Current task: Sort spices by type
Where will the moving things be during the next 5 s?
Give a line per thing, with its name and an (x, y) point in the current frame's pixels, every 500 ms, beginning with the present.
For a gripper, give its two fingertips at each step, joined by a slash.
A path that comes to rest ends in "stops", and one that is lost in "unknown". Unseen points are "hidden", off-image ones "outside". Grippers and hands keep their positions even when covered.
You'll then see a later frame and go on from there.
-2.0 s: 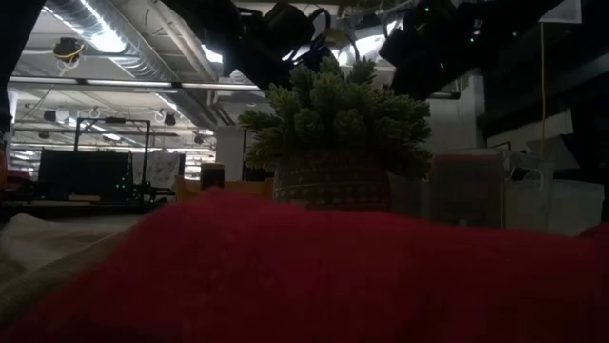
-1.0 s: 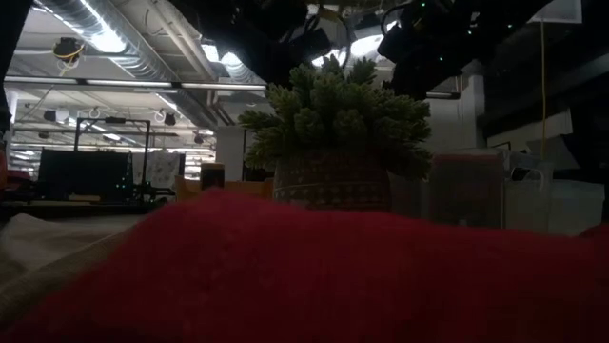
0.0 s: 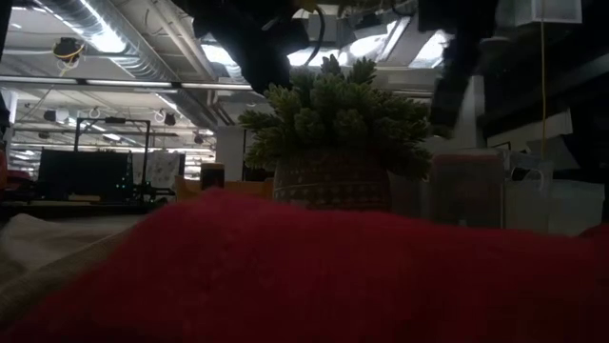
robot's left gripper: (311, 119)/(308, 118) (311, 119)/(308, 119) (311, 119)/(308, 119) (311, 120)/(308, 119) (267, 115)/(257, 111) (131, 116)/(124, 104) (86, 102)/(94, 93) (67, 96)/(81, 87) outside/(3, 91) outside outside
robot's right gripper: (457, 66)/(454, 82) (508, 91)/(506, 101) (512, 153)/(510, 159) (506, 163)/(505, 170) (514, 163)/(512, 170) (519, 162)/(516, 169) (520, 162)/(517, 169) (525, 162)/(522, 169) stops

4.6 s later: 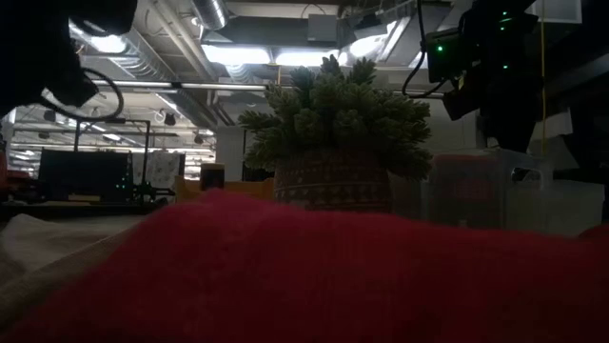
orange-brown spice bottle: (1, 170) (3, 175) (5, 180) (73, 149) (157, 110) (238, 72) (301, 51) (344, 60) (371, 60) (377, 65) (380, 68)
robot's left gripper: outside outside outside outside (80, 157)/(81, 157) (241, 63)/(241, 62) (291, 49)/(291, 48) (343, 66)/(344, 64) (374, 53)/(375, 51) (375, 61)/(376, 59) (374, 66)/(376, 58)
robot's right gripper: (525, 162)/(522, 169) (525, 162)/(522, 169) (528, 161)/(524, 168) (516, 127)/(513, 135) (508, 92)/(505, 108) (452, 57)/(440, 88) (392, 8)/(375, 44) outside/(364, 35) (369, 15)/(358, 47) (362, 41)/(357, 60) (361, 48)/(360, 51)

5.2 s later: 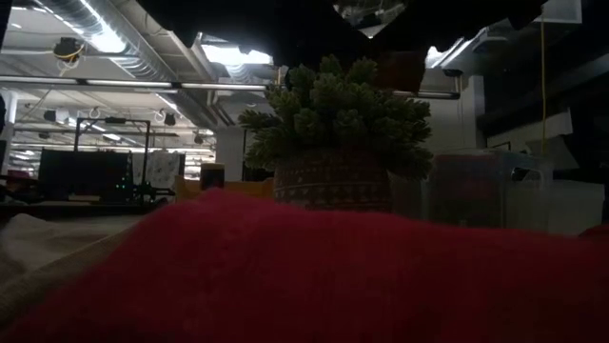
orange-brown spice bottle: (383, 68) (426, 34) (455, 7) hidden hidden hidden hidden hidden hidden hidden hidden
robot's left gripper: (373, 68)/(378, 53) (373, 67)/(378, 52) outside outside outside outside outside outside outside outside outside
robot's right gripper: (367, 47)/(366, 49) (426, 13)/(425, 15) outside outside outside outside outside outside outside outside outside

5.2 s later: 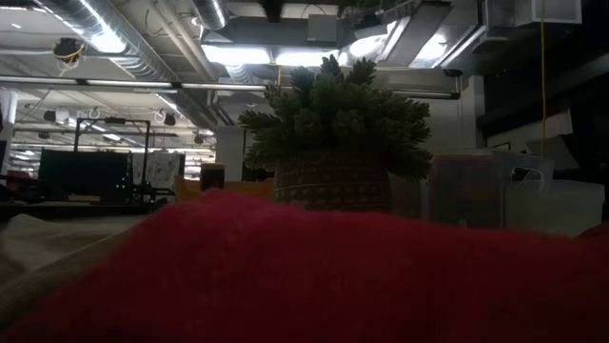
robot's left gripper: outside (267, 3)/outside (201, 37)/(198, 24) (176, 63)/(173, 54) (168, 95)/(165, 87) (168, 96)/(167, 89) (168, 103)/(167, 97) (165, 115)/(165, 111) stops
robot's right gripper: outside outside outside (463, 29)/(450, 42) (503, 38)/(489, 53) (516, 67)/(501, 81) (506, 112)/(494, 122) (490, 111)/(482, 120) (482, 107)/(477, 115) stops

